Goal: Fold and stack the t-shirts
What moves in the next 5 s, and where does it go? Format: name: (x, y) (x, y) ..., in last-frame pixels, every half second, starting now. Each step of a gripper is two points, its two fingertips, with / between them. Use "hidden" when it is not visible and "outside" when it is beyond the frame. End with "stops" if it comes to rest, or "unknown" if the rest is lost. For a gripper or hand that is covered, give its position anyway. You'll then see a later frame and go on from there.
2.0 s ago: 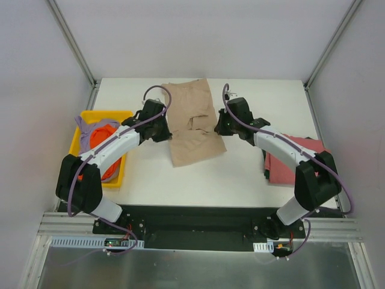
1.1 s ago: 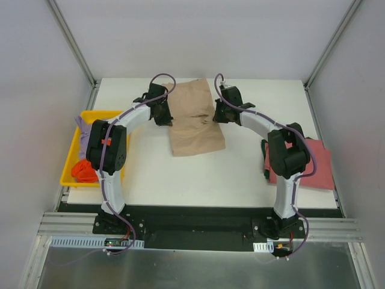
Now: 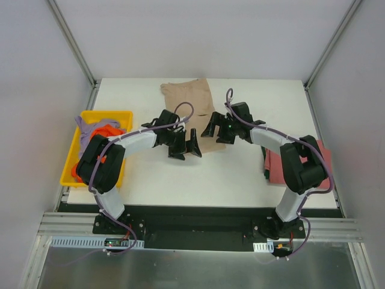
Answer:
beige t-shirt: (193, 118) (196, 123) (198, 125) (198, 125) (198, 125) (199, 130) (202, 142) (205, 157) (208, 169) (209, 165) (210, 158)
robot's left gripper: (185, 158)/(201, 154) (179, 165)/(194, 160) (168, 166)/(184, 160) (176, 163)/(182, 160) (182, 163)/(183, 163) (182, 163)/(182, 163) (174, 173)/(174, 173) (169, 178)/(170, 178) (171, 168)/(172, 168) (182, 147)/(182, 147) (188, 132)/(189, 132)
robot's right gripper: (202, 135)/(216, 140) (208, 143)/(222, 148) (214, 143)/(229, 146) (220, 152)/(236, 157) (222, 151)/(236, 156) (230, 152)/(231, 153) (228, 165)/(228, 165) (230, 189)/(230, 189) (233, 188)/(233, 188) (237, 166)/(237, 166) (240, 151)/(240, 151)

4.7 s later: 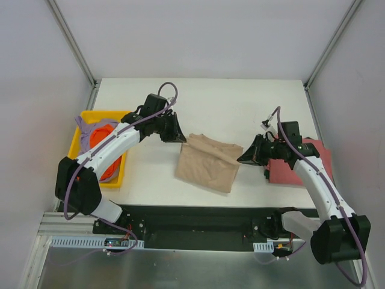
beige t-shirt: (209, 163) (211, 155) (214, 152) (216, 151) (216, 151) (217, 152) (215, 159) stops
robot's left gripper: (185, 140)/(185, 140) (190, 128)/(191, 127) (196, 126)/(198, 125) (191, 121)/(207, 117) (206, 124)/(221, 121) (208, 127)/(222, 123) (189, 143)/(206, 138) (184, 132)/(202, 130) (195, 176)/(211, 176) (191, 177)/(207, 178) (158, 148)/(178, 143)
robot's right gripper: (238, 161)/(238, 161) (240, 148)/(240, 148) (244, 145)/(244, 145) (242, 129)/(256, 137) (223, 137)/(236, 144) (226, 135)/(239, 142) (224, 139)/(239, 144) (232, 135)/(248, 137) (223, 160)/(236, 167) (230, 161)/(246, 166) (238, 148)/(256, 150)

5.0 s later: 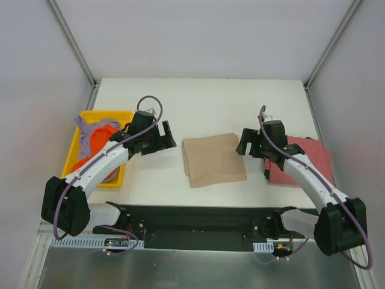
beige t-shirt: (215, 160) (215, 160) (212, 161) (216, 161) (241, 159) (266, 153) (282, 144) (288, 143) (290, 150) (293, 155) (297, 158)
robot's left gripper: (157, 150)/(176, 145) (155, 155)/(175, 150) (155, 157)/(174, 152) (153, 160)/(172, 155) stops
robot's right gripper: (237, 149)/(255, 152) (227, 156)/(245, 157) (225, 159)/(236, 159) (230, 160)/(231, 160) (260, 153)/(260, 153) (281, 146)/(281, 146) (293, 136)/(293, 136) (301, 133)/(301, 133) (303, 142)/(304, 142) (313, 148)/(314, 148) (307, 148)/(330, 155)

